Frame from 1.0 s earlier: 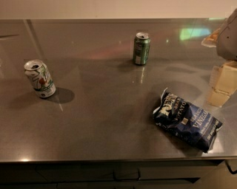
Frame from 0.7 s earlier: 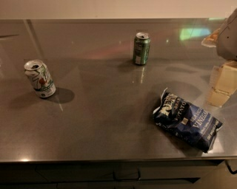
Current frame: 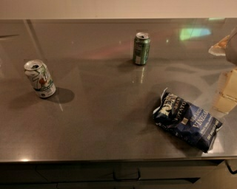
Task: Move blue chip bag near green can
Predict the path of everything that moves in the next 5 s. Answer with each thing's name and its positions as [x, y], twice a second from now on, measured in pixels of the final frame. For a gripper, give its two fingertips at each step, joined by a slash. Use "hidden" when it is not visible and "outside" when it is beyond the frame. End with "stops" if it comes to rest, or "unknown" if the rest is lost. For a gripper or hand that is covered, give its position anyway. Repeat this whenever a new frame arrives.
blue chip bag: [187, 121] [187, 121] [187, 121] [187, 121] [187, 121] [186, 116] [180, 108] [172, 92] [168, 75] [165, 67] [161, 58]
robot gripper: [210, 52]/[216, 114] [206, 63]/[208, 124] [203, 75]/[201, 134] [199, 85]/[196, 142] [196, 93]/[193, 148] [193, 102]/[190, 139] [186, 106]/[185, 126] [180, 94]/[180, 105] [175, 77]/[174, 85] [171, 68]/[170, 76] [166, 60]/[166, 67]

